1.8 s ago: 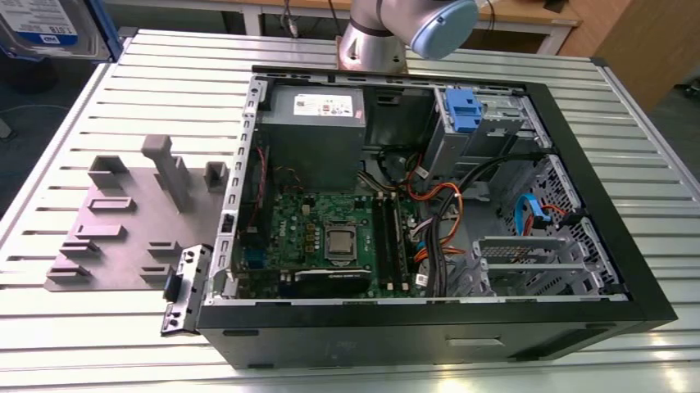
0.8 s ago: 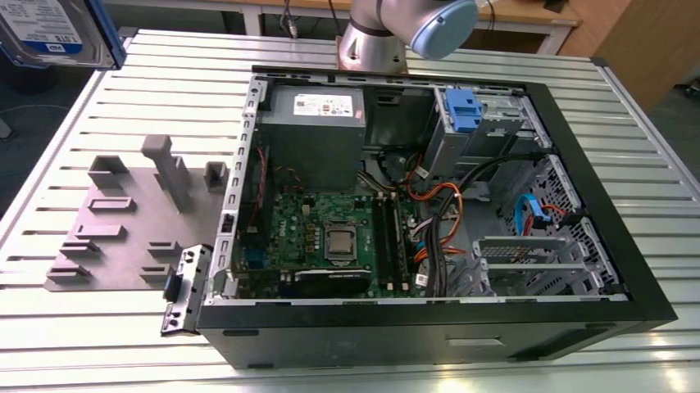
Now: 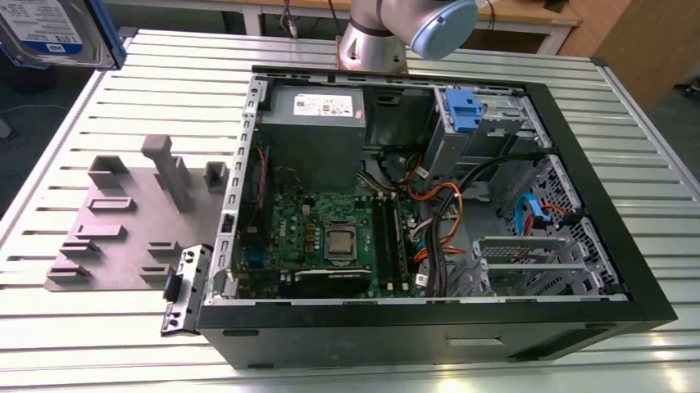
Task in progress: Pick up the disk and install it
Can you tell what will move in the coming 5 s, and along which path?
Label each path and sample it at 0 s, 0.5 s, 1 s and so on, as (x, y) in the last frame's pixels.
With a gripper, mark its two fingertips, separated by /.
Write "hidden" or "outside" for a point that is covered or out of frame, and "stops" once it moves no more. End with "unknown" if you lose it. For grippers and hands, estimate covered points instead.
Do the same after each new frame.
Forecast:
hard disk in blue caddy: (52, 9) (55, 10) (58, 10) (60, 10) (65, 11) (79, 11) (99, 13) (118, 14) (136, 14) (155, 15) (172, 16)

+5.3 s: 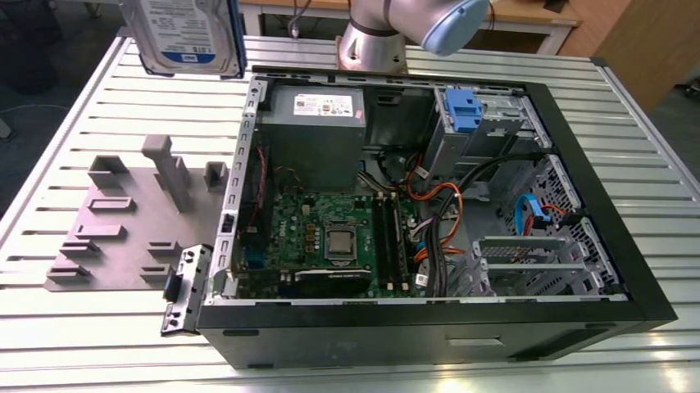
hard disk in blue caddy: (183, 16) (198, 17) (211, 18) (220, 18) (229, 18) (239, 19) (255, 20) (277, 21) (296, 22) (316, 23) (335, 25)

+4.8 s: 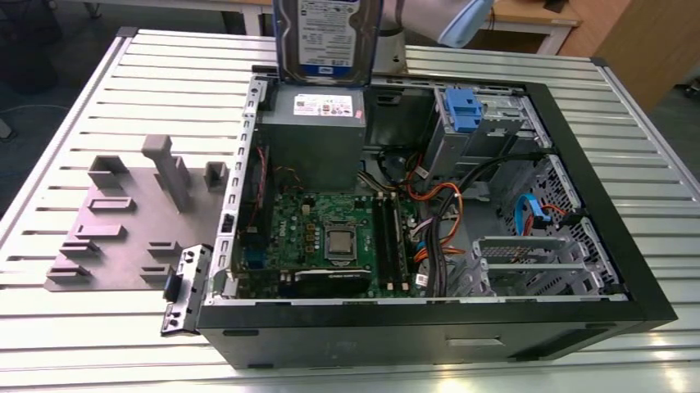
hard disk in blue caddy: (328, 24) (346, 26) (364, 27) (381, 29) (399, 30) (404, 32) (406, 33) (407, 34) (409, 37) (412, 42) (414, 50)
gripper: outside outside outside outside outside outside outside outside outside/(418, 3) outside/(421, 9) (419, 2)/(423, 16)

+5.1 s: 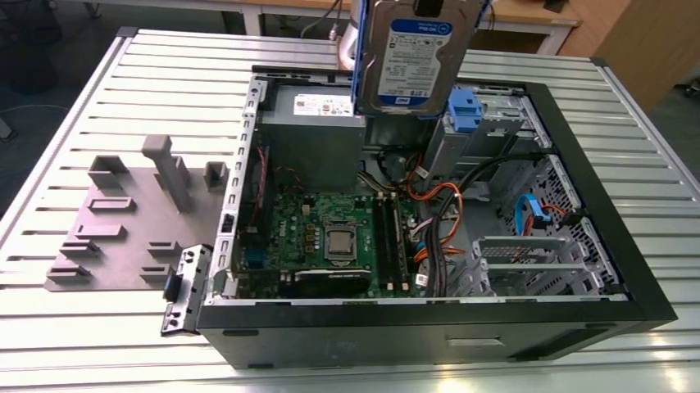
hard disk in blue caddy: (415, 51) (417, 58) (419, 65) (421, 71) (423, 76) (424, 80) (424, 81) (425, 83) (425, 85) (427, 89) (429, 93)
gripper: (420, 4)/(424, 17) (422, 10)/(426, 24) (424, 16)/(428, 30) (426, 22)/(431, 37) (428, 28)/(433, 43) (430, 32)/(435, 47) (430, 32)/(435, 47) (430, 33)/(435, 48) (431, 36)/(436, 51) (432, 39)/(438, 55) (434, 43)/(439, 60)

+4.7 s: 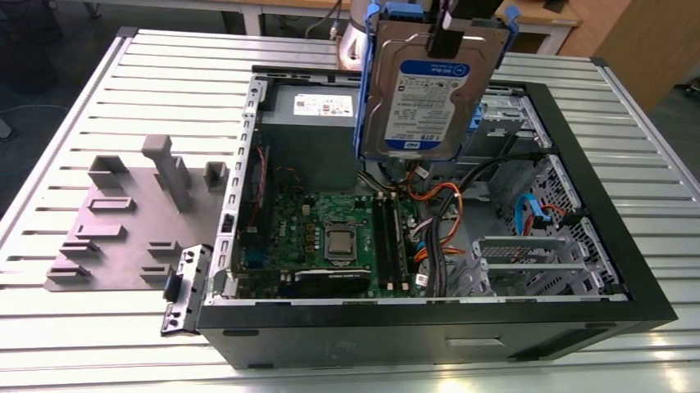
hard disk in blue caddy: (428, 91) (429, 95) (431, 100) (433, 106) (435, 114) (436, 122) (436, 124) (439, 126) (445, 126) (450, 126) (457, 128)
gripper: (433, 41)/(438, 57) (434, 45)/(440, 61) (436, 49)/(442, 65) (438, 55)/(444, 72) (440, 63)/(447, 81) (442, 73)/(448, 92) (442, 76)/(448, 95) (442, 76)/(448, 95) (444, 76)/(451, 95) (453, 76)/(460, 95) (464, 77)/(472, 96)

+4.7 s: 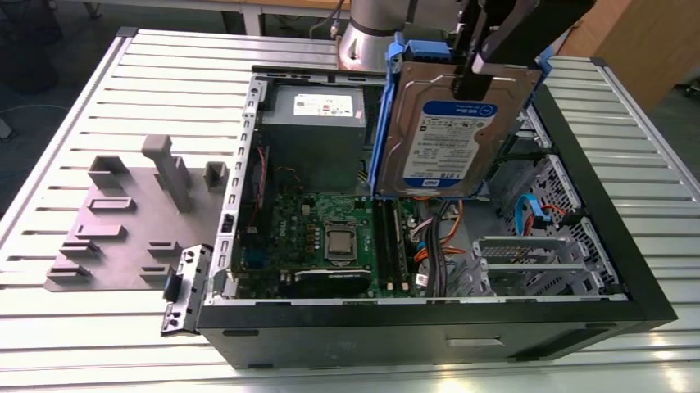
hard disk in blue caddy: (452, 127) (461, 129) (470, 132) (479, 135) (488, 138) (495, 151) (500, 165) (505, 178) (508, 182) stops
gripper: (457, 77)/(464, 96) (470, 77)/(478, 96) (486, 79)/(495, 98) (496, 83)/(505, 102) (499, 90)/(509, 110) (506, 103)/(516, 123) (513, 117)/(524, 139) (519, 131)/(530, 154) (520, 134)/(532, 158) (526, 135)/(538, 159) (530, 135)/(543, 159)

